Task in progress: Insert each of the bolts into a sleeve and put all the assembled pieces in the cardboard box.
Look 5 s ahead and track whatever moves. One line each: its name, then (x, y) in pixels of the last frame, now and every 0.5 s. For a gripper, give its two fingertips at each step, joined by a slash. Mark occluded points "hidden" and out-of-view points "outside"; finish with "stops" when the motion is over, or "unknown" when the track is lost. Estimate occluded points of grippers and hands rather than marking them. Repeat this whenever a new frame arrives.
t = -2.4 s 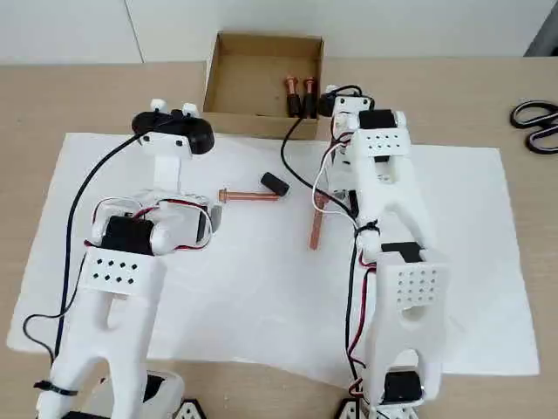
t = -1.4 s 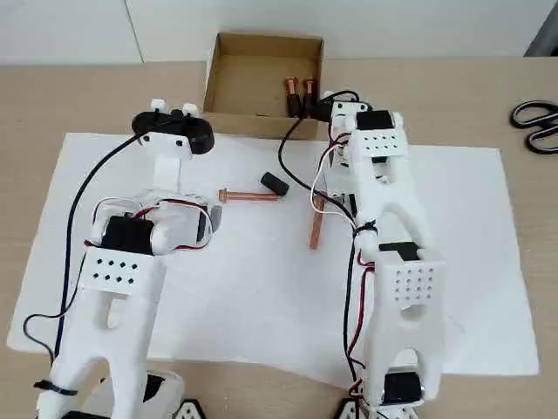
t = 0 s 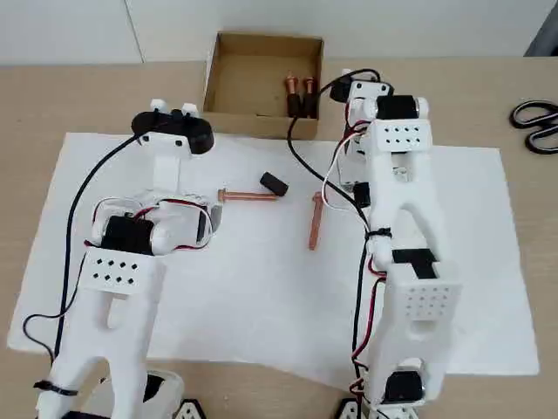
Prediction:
copper bolt: (316, 221) (316, 221) (316, 221) (316, 221) (316, 221) (316, 221) (316, 221) (316, 221) (312, 221) (304, 205) (297, 166)
black sleeve: (362, 194) (371, 185) (410, 188) (410, 188) (410, 188) (410, 188) (410, 188) (410, 188) (410, 188) (393, 188) (351, 188)
left gripper: (177, 209)/(220, 207) (215, 177)/(255, 179) (279, 189)/(311, 190) (301, 191)/(336, 192) (307, 202)/(342, 204) (305, 214)/(335, 218) (302, 208)/(333, 210) (300, 206)/(332, 208) (302, 209)/(324, 211) (300, 192)/(311, 194) (292, 153)/(303, 154)
right gripper: (371, 189)/(353, 190) (379, 181)/(362, 180) (418, 183)/(401, 181) (418, 183)/(401, 181) (418, 183)/(401, 181) (418, 183)/(401, 181) (418, 183)/(401, 181) (418, 183)/(401, 181) (418, 183)/(401, 181) (402, 183)/(384, 181) (360, 183)/(343, 183)

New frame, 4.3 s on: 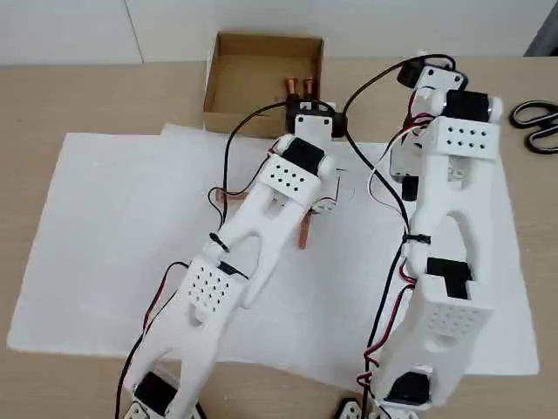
copper bolt: (306, 220) (300, 181) (286, 159) (268, 149) (250, 138) (250, 138) hidden (269, 168) (280, 146) (291, 125) (285, 145)
black sleeve: (410, 188) (368, 188) (356, 188) (365, 190) (373, 191) (365, 208) (355, 208) (343, 208) (336, 217) (329, 225) (329, 227)
left gripper: (303, 208)/(314, 209) (295, 168)/(306, 170) (281, 147)/(291, 147) (262, 136)/(272, 135) (243, 126)/(254, 124) (250, 118)/(261, 117) (260, 127)/(272, 127) (264, 151)/(277, 152) (274, 134)/(288, 135) (284, 117)/(299, 119) (279, 136)/(294, 136)
right gripper: (418, 183)/(401, 181) (377, 183)/(359, 183) (365, 184)/(347, 185) (374, 185)/(355, 188) (382, 186)/(363, 191) (374, 200)/(354, 204) (363, 199)/(344, 202) (351, 198)/(332, 201) (344, 208)/(324, 211) (337, 217)/(316, 221) (337, 219)/(316, 223)

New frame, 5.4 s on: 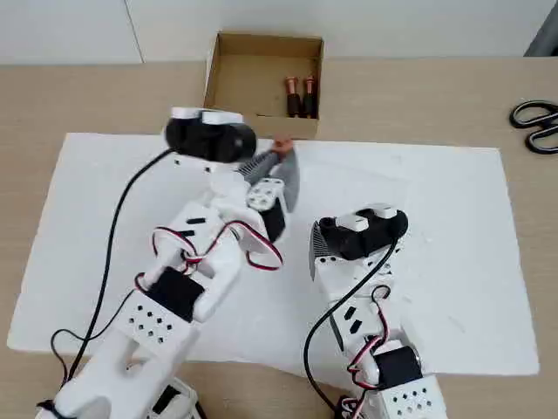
copper bolt: (281, 161) (294, 174) (303, 180) (316, 187) (308, 185) (309, 190) (311, 196) (312, 201) (312, 205) (312, 210) (312, 215)
left gripper: (275, 152)/(289, 149) (288, 166)/(304, 164) (296, 172)/(313, 171) (309, 177)/(325, 179) (300, 176)/(317, 177) (302, 182)/(319, 182) (303, 187)/(320, 188) (305, 193)/(321, 193) (304, 196)/(329, 199) (302, 198)/(338, 206) (301, 201)/(346, 212)
right gripper: (337, 221)/(316, 224) (333, 222)/(313, 228) (331, 223)/(311, 230) (329, 227)/(310, 232) stops

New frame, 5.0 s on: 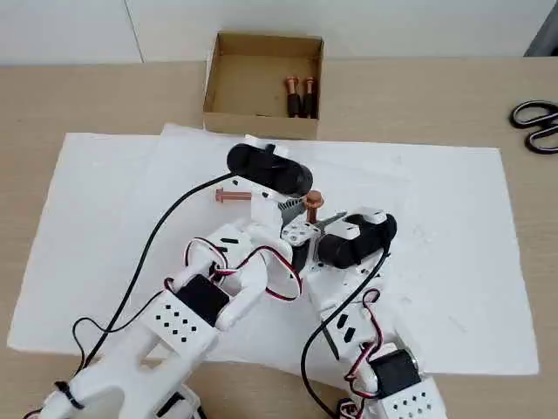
copper bolt: (312, 215) (311, 212) (316, 232) (318, 236) (325, 173) (317, 115) hidden hidden hidden (281, 93) (264, 109)
black sleeve: hidden hidden (319, 243) (320, 241) (328, 177) hidden hidden hidden hidden (272, 91) (258, 108)
left gripper: (301, 201)/(346, 212) (300, 196)/(348, 215) (283, 183)/(337, 200) (136, 154)/(195, 146) (75, 185)/(131, 171) (72, 192)/(129, 180) (73, 193)/(130, 180) (74, 193)/(130, 182) stops
right gripper: (329, 231)/(309, 237) (329, 231)/(309, 237) (328, 234)/(307, 239) (329, 230)/(309, 233) (336, 168)/(315, 172) (327, 116)/(308, 120) (316, 92)/(297, 96) (315, 81)/(290, 86) (322, 78)/(286, 85) (328, 76)/(282, 85) (327, 49)/(278, 58)

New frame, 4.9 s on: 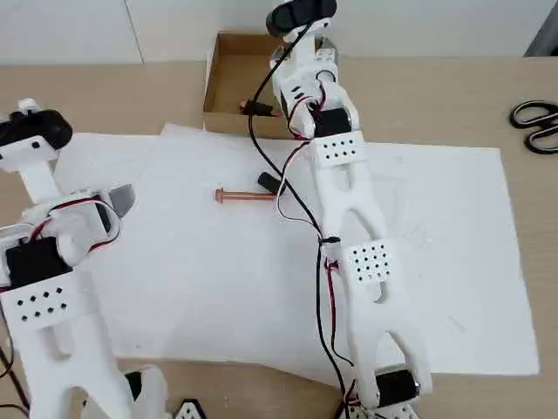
copper bolt: (246, 196) (246, 196) (246, 196) (246, 196) (246, 196) (246, 196) (246, 196) (246, 196) (247, 209) stops
black sleeve: (272, 183) (272, 183) (272, 183) (272, 183) (272, 183) (272, 183) (272, 183) (271, 185) hidden (286, 184) (330, 174)
left gripper: (75, 196)/(132, 185) (75, 196)/(132, 184) (76, 197)/(132, 186) (76, 197)/(133, 187) (75, 202)/(131, 189) (75, 208)/(129, 192) (68, 218)/(116, 193) (68, 218)/(117, 193) (68, 218)/(117, 193) (68, 218)/(117, 193) (111, 203)/(169, 193)
right gripper: (328, 40)/(278, 49) (322, 83)/(276, 96) (319, 108)/(277, 120) (320, 142)/(286, 152) (307, 156)/(276, 164) (290, 164)/(262, 170) (282, 169)/(254, 173) (279, 175)/(250, 176) (280, 176)/(260, 180) (291, 175)/(273, 181) (338, 168)/(321, 170)

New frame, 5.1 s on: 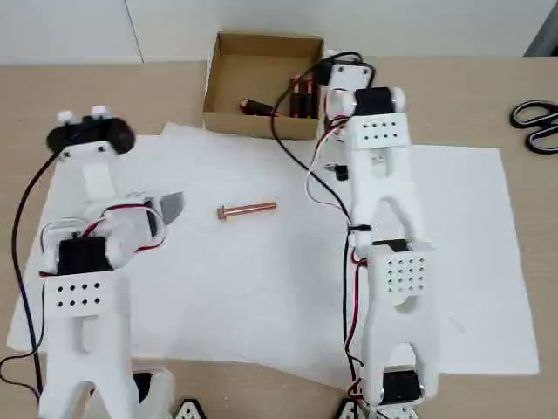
copper bolt: (247, 209) (247, 209) (247, 209) (247, 209) (246, 209) (244, 208) (242, 207) (234, 203) (227, 203) (226, 190) (231, 187)
black sleeve: (341, 171) (347, 175) (366, 167) (388, 154) (396, 150) (396, 150) (396, 150) (388, 156) (371, 160) hidden (357, 184)
left gripper: (122, 199)/(182, 193) (182, 178)/(244, 166) (221, 177)/(280, 159) (226, 203)/(272, 179) (229, 215)/(260, 190) (229, 208)/(251, 191) (229, 201)/(242, 192) (225, 192)/(235, 188) (222, 190)/(233, 191) (223, 177)/(233, 179) (225, 175)/(236, 175)
right gripper: (350, 167)/(332, 168) (356, 171)/(338, 171) (374, 163)/(356, 162) (397, 150)/(379, 148) (405, 147)/(386, 143) (405, 147)/(386, 143) (405, 147)/(386, 143) (397, 152)/(378, 149) (381, 155)/(362, 153) (379, 162)/(359, 163) (367, 180)/(347, 184)

